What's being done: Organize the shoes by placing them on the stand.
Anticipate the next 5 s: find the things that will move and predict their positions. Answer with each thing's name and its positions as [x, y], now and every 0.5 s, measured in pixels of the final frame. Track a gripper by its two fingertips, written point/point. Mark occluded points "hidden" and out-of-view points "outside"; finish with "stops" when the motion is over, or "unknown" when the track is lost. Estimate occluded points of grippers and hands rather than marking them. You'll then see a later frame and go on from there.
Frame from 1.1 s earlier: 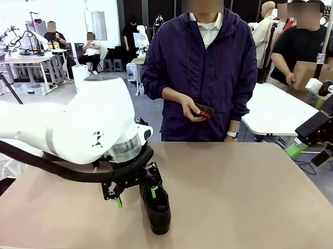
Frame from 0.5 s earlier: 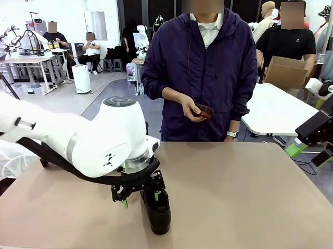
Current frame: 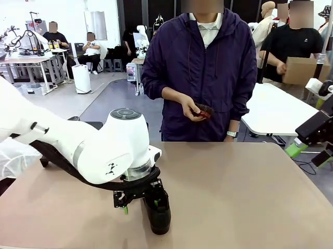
black leather shoe: [155, 201] [155, 201] [156, 199] [158, 192] [154, 171] [138, 166] [131, 166] [81, 136] [69, 134] [70, 133] [74, 129]
robot's left gripper: [156, 206]/[129, 211] [152, 206]/[136, 209] [146, 209]/[144, 209] [149, 198]/[148, 198] [141, 174]/[140, 174] [124, 175]/[123, 175] [114, 167]/[113, 167] [62, 133]/[61, 133] [56, 140]/[55, 140] [56, 141]/[55, 141] [66, 129]/[65, 129]

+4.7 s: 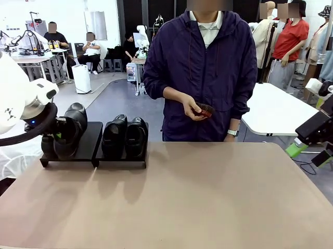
black leather shoe: [71, 130] [76, 128] [80, 125] [83, 127] [83, 131] [84, 135] stops
robot's left gripper: [59, 137]/[58, 137] [72, 127]/[72, 128] [75, 132]/[74, 132] [76, 135]/[75, 135] [74, 136]/[73, 136] [79, 134]/[68, 135] [84, 128]/[65, 131] [84, 112]/[63, 116] [29, 130]/[13, 134] [19, 144]/outside [24, 145]/[5, 149]

